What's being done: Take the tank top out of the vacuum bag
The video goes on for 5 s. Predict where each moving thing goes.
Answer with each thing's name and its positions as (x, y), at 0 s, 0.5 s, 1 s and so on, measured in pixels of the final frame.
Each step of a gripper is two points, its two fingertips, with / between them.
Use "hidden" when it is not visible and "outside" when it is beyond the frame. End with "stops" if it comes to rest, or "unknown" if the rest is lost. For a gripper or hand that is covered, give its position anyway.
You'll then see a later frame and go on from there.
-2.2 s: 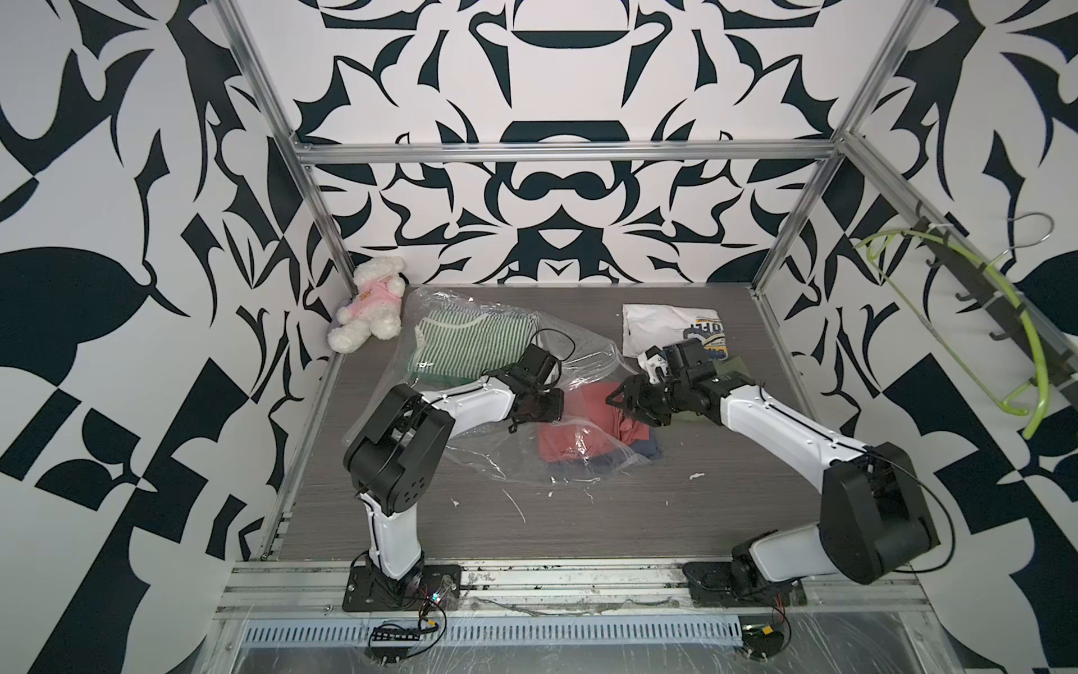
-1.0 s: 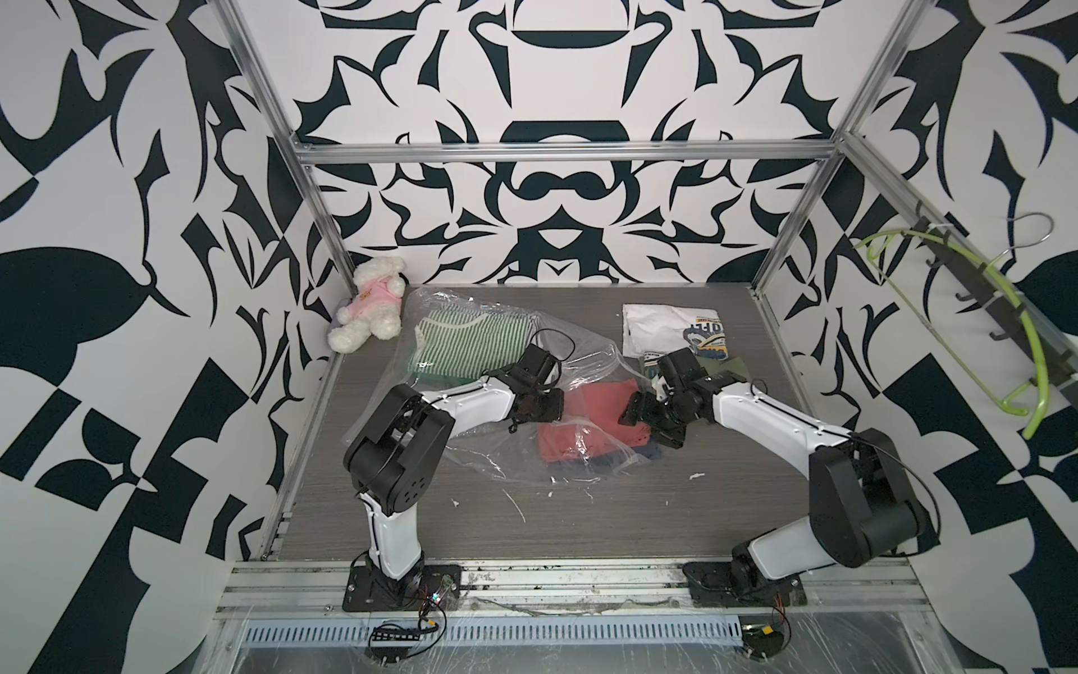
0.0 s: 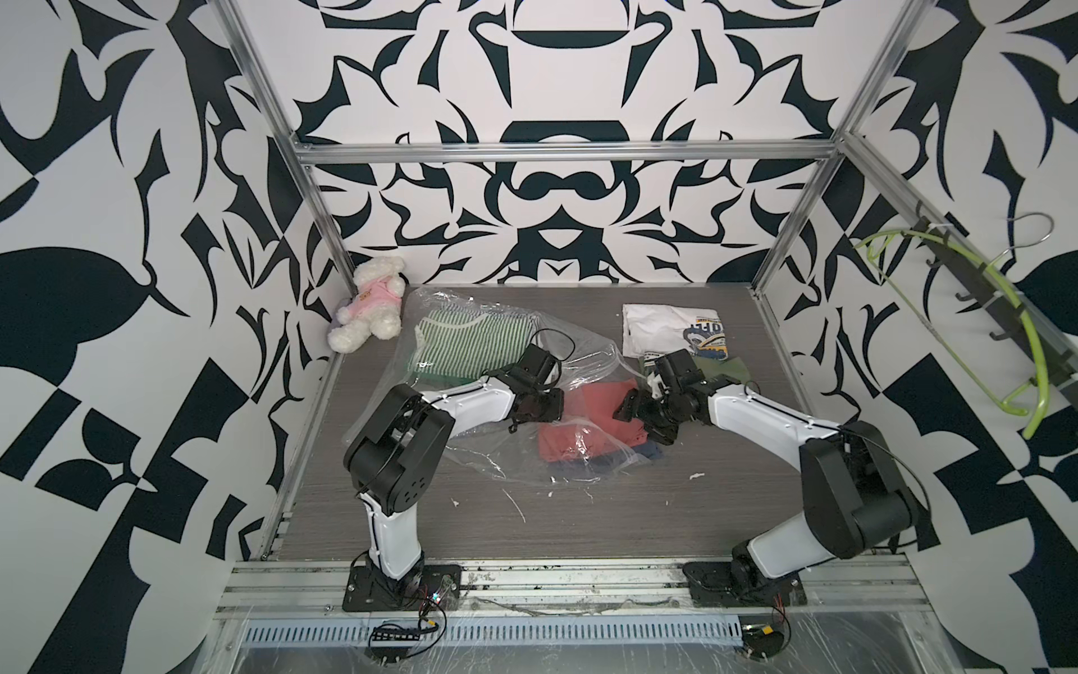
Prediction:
clear plastic vacuum bag: (502, 391) (502, 391) (502, 391) (502, 391) (503, 391) (502, 391) (498, 391) (480, 391) stops
red folded garment: (591, 421) (591, 421) (591, 421) (589, 421) (601, 418) (638, 419) (680, 428) (711, 468) (720, 467) stops
left gripper: (558, 413)/(558, 418) (558, 413)/(558, 418) (558, 413)/(558, 418) (558, 413)/(558, 418) (552, 417)/(552, 422) (543, 419)/(543, 424) (526, 415)/(526, 420) (495, 411)/(495, 416) (496, 411)/(496, 416) (502, 412)/(502, 417) (509, 413)/(509, 418)
right gripper: (615, 415)/(643, 436) (611, 409)/(638, 430) (611, 411)/(637, 430) (613, 411)/(623, 419) (629, 402)/(633, 409) (668, 410)/(671, 417) (718, 423)/(722, 430) (744, 440)/(750, 447) (747, 429)/(770, 450) (722, 429)/(752, 454) (679, 435)/(707, 458)

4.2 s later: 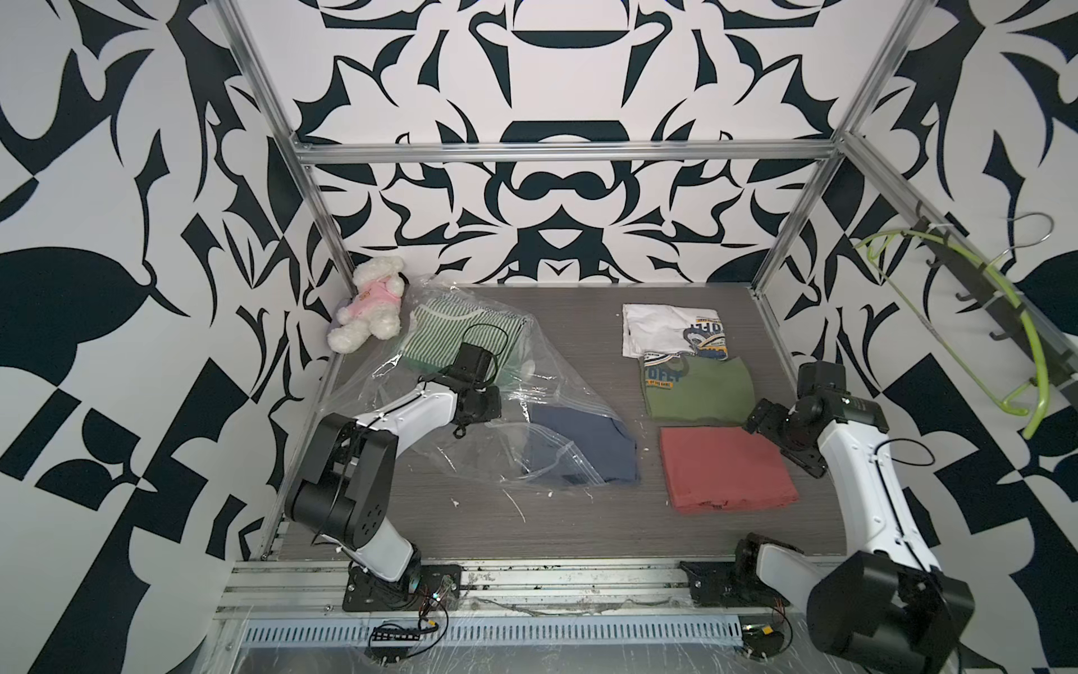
left gripper: (497, 411)/(497, 416) (505, 412)/(505, 417) (513, 413)/(513, 418) (520, 415)/(520, 420) stops
right gripper: (748, 425)/(778, 452) (705, 431)/(734, 456) (661, 438)/(689, 459) (618, 445)/(645, 463) (601, 435)/(624, 454) (591, 432)/(609, 448) (598, 431)/(621, 452) (620, 425)/(635, 456) (621, 418)/(636, 447) (575, 414)/(587, 431) (578, 424)/(590, 436)

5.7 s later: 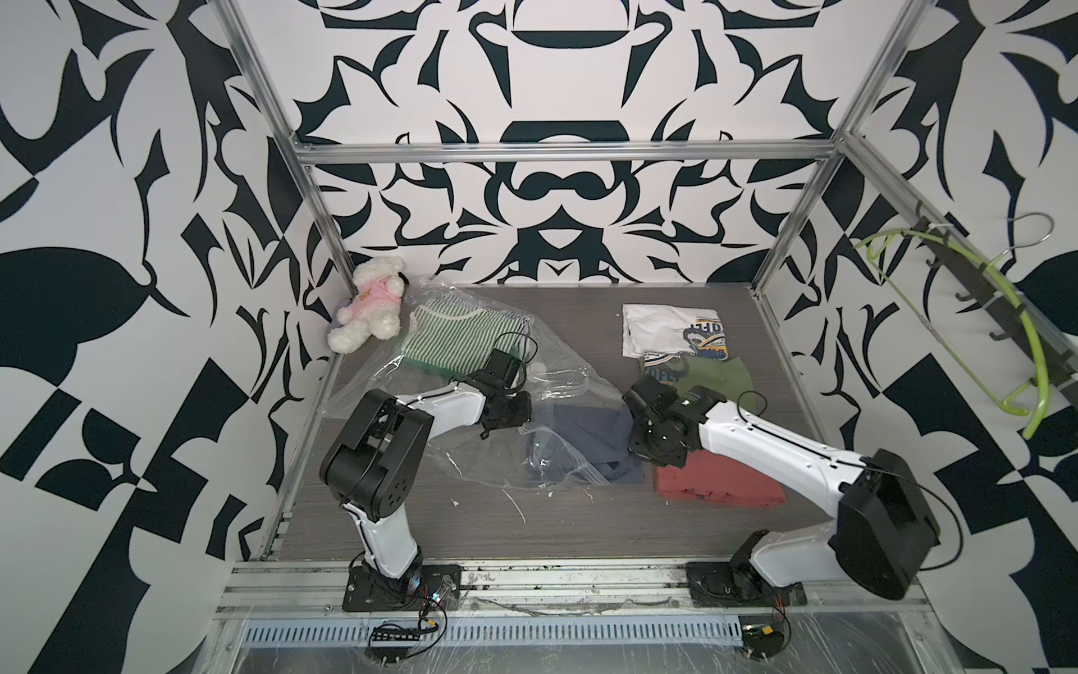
navy blue folded garment: (583, 445) (583, 445) (583, 445) (598, 439) (637, 436) (674, 438) (699, 444) (707, 450) (714, 451) stops
right gripper: (632, 445)/(642, 453) (620, 421)/(643, 443) (622, 452)/(642, 468) (635, 434)/(644, 443) (662, 425)/(667, 431) (702, 427)/(707, 434) (722, 431)/(727, 438) (723, 432)/(732, 443) (726, 422)/(744, 442) (708, 434)/(733, 456) (674, 414)/(695, 436)

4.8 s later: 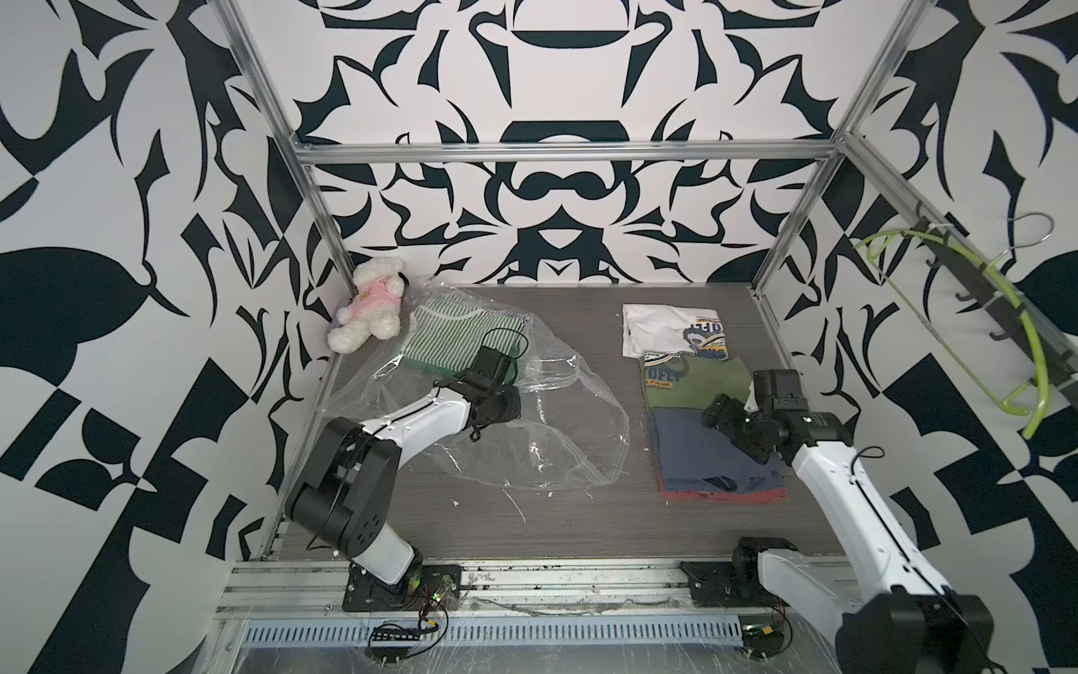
green and white striped tank top: (463, 339) (461, 339) (460, 339) (461, 339) (463, 342) (463, 340) (469, 345) (495, 370) (513, 393) (526, 407) (520, 404)
left gripper: (517, 409)/(517, 415) (525, 386)/(525, 391) (532, 366)/(532, 371) (539, 360)/(539, 365) (545, 351)/(545, 357) (544, 349)/(544, 354) (542, 357)/(542, 362) (530, 363)/(530, 368) (517, 364)/(517, 369) (512, 365)/(512, 370) (504, 371)/(503, 376)
right gripper: (704, 416)/(729, 440) (629, 412)/(644, 431) (564, 407)/(571, 424) (537, 406)/(546, 424) (516, 402)/(528, 416) (519, 356)/(522, 372) (523, 358)/(526, 368) (547, 362)/(549, 370) (568, 366)/(570, 374) (588, 369)/(589, 377) (579, 382)/(582, 392)

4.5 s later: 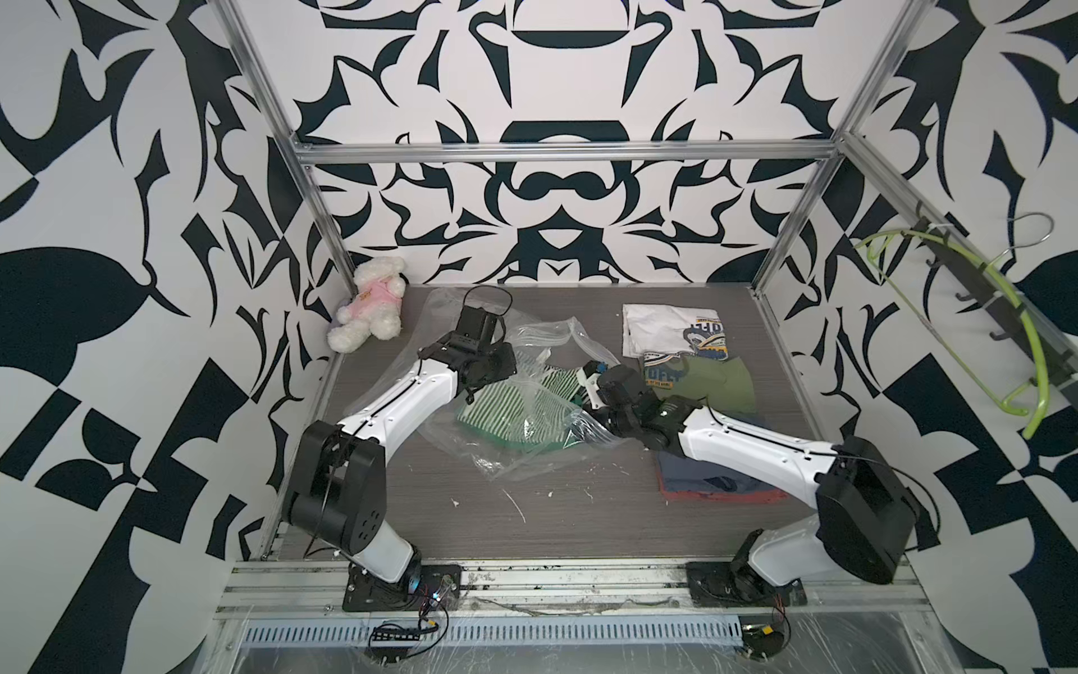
green and white striped tank top: (527, 408) (519, 404) (511, 401) (519, 409) (525, 417) (521, 414) (509, 404) stops
left gripper: (512, 366)/(512, 371) (503, 371)/(503, 376) (495, 377)/(493, 382) (491, 380)/(488, 385) (498, 362)/(501, 378) (472, 356)/(482, 380) (487, 350)/(496, 371) (459, 350)/(468, 372) (443, 372)/(449, 391) (435, 395)/(433, 412) (432, 403)/(426, 420)
right gripper: (590, 369)/(591, 377) (578, 383)/(582, 393) (566, 396)/(572, 408) (569, 409)/(578, 422) (573, 414)/(583, 427) (580, 407)/(588, 421) (568, 403)/(575, 415) (563, 401)/(570, 413) (559, 401)/(566, 412) (553, 397)/(560, 407) (564, 398)/(571, 408)

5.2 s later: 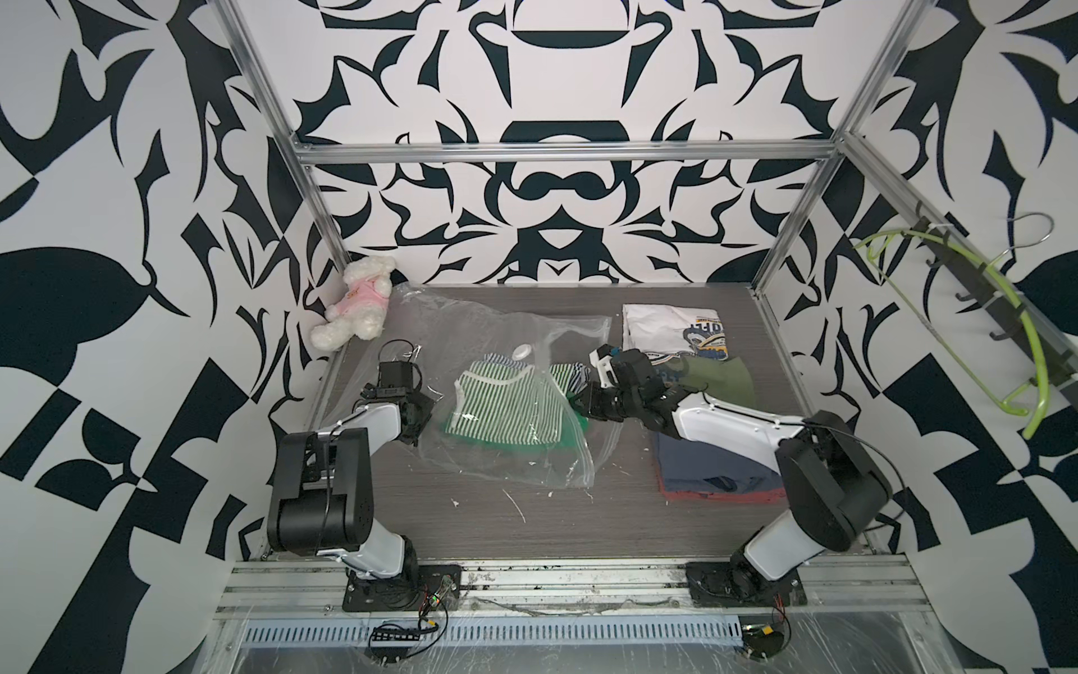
green and white striped tank top: (514, 404) (521, 411) (528, 417) stops
left gripper: (431, 403)/(424, 420) (446, 385)/(447, 406) (461, 368)/(469, 391) (526, 377)/(531, 404) (596, 399)/(594, 426) (606, 396)/(603, 424) (596, 399)/(593, 422) (583, 391)/(579, 401) (581, 394)/(578, 404) stops
right gripper: (571, 399)/(578, 409) (583, 400)/(588, 412) (595, 401)/(599, 414) (593, 391)/(597, 404) (589, 383)/(594, 398) (592, 384)/(597, 399) (594, 392)/(604, 408) (596, 403)/(611, 420) (578, 430)/(601, 447) (576, 416)/(593, 436) (571, 407)/(582, 422)

